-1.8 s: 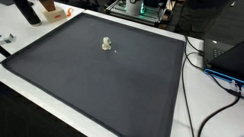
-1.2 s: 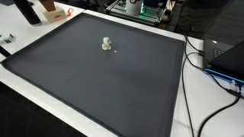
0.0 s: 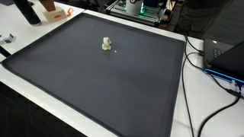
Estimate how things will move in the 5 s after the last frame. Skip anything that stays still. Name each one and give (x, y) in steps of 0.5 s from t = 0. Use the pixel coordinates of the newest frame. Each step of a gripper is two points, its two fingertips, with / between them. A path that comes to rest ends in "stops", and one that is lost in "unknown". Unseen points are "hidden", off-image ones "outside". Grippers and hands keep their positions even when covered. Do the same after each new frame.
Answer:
wooden hand roller: hidden hidden hidden hidden hidden hidden (98, 10) (98, 15) (95, 17) (92, 19) (93, 20)
black robot gripper: outside outside outside outside outside outside outside outside (86, 2)/(92, 0) (83, 5)/(89, 3) (85, 7)/(91, 5)

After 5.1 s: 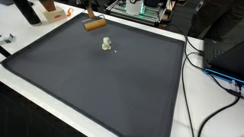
wooden hand roller: (93, 20) (96, 19) (101, 13) (109, 9) (117, 11) (121, 16) (123, 17) (123, 23) (123, 30) (124, 34) (125, 37)
black robot gripper: (85, 8)/(91, 6) (88, 6)/(94, 4) outside outside outside outside (124, 1)/(127, 0) (126, 8)/(129, 6) (128, 17)/(130, 13) (130, 23)/(131, 19) (132, 26)/(132, 22)

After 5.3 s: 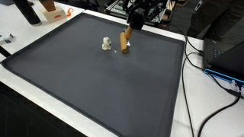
wooden hand roller: (126, 38) (128, 39) (129, 39) (130, 38) (128, 30) (124, 19) (118, 6) (117, 4) (115, 16) (112, 28) (110, 33)
black robot gripper: (133, 28)/(132, 24) (134, 29)/(133, 25) (136, 29)/(134, 25) (135, 26)/(133, 22) (132, 13)/(129, 10) outside outside outside outside (113, 15)/(109, 13) (110, 21)/(106, 18)

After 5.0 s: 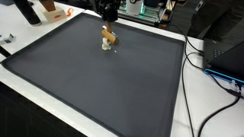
white dough lump: (106, 44) (106, 44) (105, 45) (103, 45) (102, 46) (101, 46) stops
wooden hand roller: (110, 33) (109, 35) (107, 35) (105, 36) (103, 38) (101, 39) (100, 40) (99, 41) (98, 41) (97, 41) (95, 41)
black robot gripper: (110, 21)/(106, 18) (109, 23)/(105, 21) (107, 24)/(103, 22) (105, 25)/(101, 23) (102, 26)/(99, 24) (101, 27)/(97, 25) (100, 29)/(96, 26) (99, 30)/(95, 27) (98, 30)/(95, 28) (97, 31)/(94, 28) (94, 30)/(92, 28)

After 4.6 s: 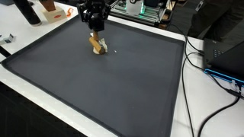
wooden hand roller: (97, 41) (94, 41) (88, 38) (85, 31) (90, 19) (93, 15) (94, 16) (99, 20) (105, 25) (109, 29) (110, 33)
black robot gripper: (96, 31)/(94, 28) (94, 30)/(92, 27) (87, 23)/(87, 20) (82, 19)/(83, 15) outside outside outside (87, 2)/(92, 1) (92, 9)/(97, 5) (95, 15)/(100, 12) (97, 20)/(102, 17)

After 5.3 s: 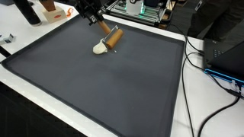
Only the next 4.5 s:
wooden hand roller: (111, 35) (111, 35) (112, 36) (110, 35) (102, 31) (94, 26) (87, 22) (86, 21) (80, 23) (78, 23)
black robot gripper: (98, 23)/(103, 19) (99, 24)/(103, 20) (99, 24)/(104, 21) (98, 24)/(103, 20) (90, 17)/(95, 14) (82, 11)/(88, 8) (77, 5)/(82, 3) (76, 4)/(81, 2) (72, 8)/(78, 6) (71, 11)/(78, 10)

